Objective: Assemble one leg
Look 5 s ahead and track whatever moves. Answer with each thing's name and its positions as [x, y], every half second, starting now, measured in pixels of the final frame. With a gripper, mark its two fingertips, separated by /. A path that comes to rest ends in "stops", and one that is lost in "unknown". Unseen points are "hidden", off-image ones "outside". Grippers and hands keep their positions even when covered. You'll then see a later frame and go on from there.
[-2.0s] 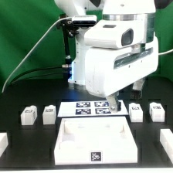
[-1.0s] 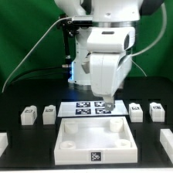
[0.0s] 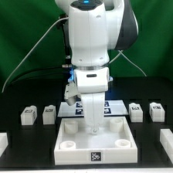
white square tabletop: [95, 140] [95, 140] [95, 141] [111, 146] [126, 151] [130, 153] stops
gripper: [95, 132]/[93, 119] [93, 128]/[93, 123] [93, 126]/[93, 125] [94, 126]/[94, 125] [120, 133]/[119, 132] [126, 136]/[125, 135] [126, 139]/[124, 133] [126, 143]/[122, 130] [126, 143]/[122, 130] [145, 121]/[150, 111] [153, 113]/[171, 105]

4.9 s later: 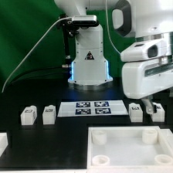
white table leg with tags: [157, 112] [157, 112] [157, 112] [157, 112] [157, 112] [157, 112] [158, 112] [159, 112] [159, 112] [164, 91] [165, 87]
gripper: [156, 112]/[171, 105] [154, 105]/outside [156, 104]/outside [147, 109]/[171, 108] [149, 108]/outside [151, 112]/outside [152, 113]/[171, 112] [156, 112]/[167, 112] [156, 112]/[167, 112] [160, 88]/[171, 87] [166, 80]/outside

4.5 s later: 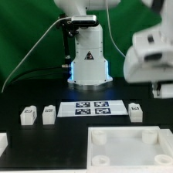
white table leg with tags: [164, 91] [165, 87] [165, 82] [164, 84] [167, 97] [164, 115] [163, 128] [165, 135] [164, 140] [163, 141] [162, 142]
gripper: [160, 88]/[171, 87] [166, 80]/outside [155, 70]/[171, 68] [155, 71]/[171, 69] [157, 83]/outside [153, 105]/[170, 103] [154, 115]/[171, 113] [155, 124]/[171, 121] [155, 130]/[171, 128] [155, 129]/[171, 128] [149, 131]/outside

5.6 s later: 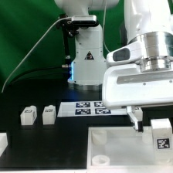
white table leg with tags: [162, 142] [162, 142] [162, 142] [162, 142] [159, 142] [159, 142] [164, 142] stops
gripper: [144, 131]/outside [146, 120]/outside [141, 128]/outside [138, 133]/outside [147, 132]/[171, 131] [152, 130]/[168, 134] [163, 129]/[169, 136] [165, 128]/[170, 137] [155, 125]/outside [151, 129]/outside [148, 132]/outside

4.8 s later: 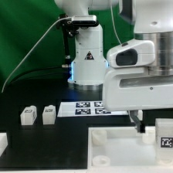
gripper: [145, 132]/outside [156, 131]/outside [157, 129]/[168, 135] [161, 128]/[167, 135] [160, 125]/outside [150, 129]/outside [147, 133]/outside [157, 132]/outside [156, 131]/[168, 136] outside [155, 124]/outside

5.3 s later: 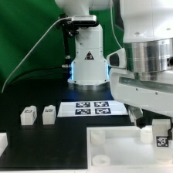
white table leg with tags: [162, 142] [163, 142] [164, 142] [165, 144] [165, 144] [165, 144] [165, 144] [165, 144] [165, 144] [163, 145] [164, 145]
gripper: [144, 128]/[171, 138] [148, 133]/outside [156, 133]/outside [160, 134]/[171, 140] [163, 134]/[171, 142] [159, 130]/outside [155, 131]/outside [152, 134]/outside [144, 134]/outside [155, 134]/[171, 135] [162, 132]/[166, 140]

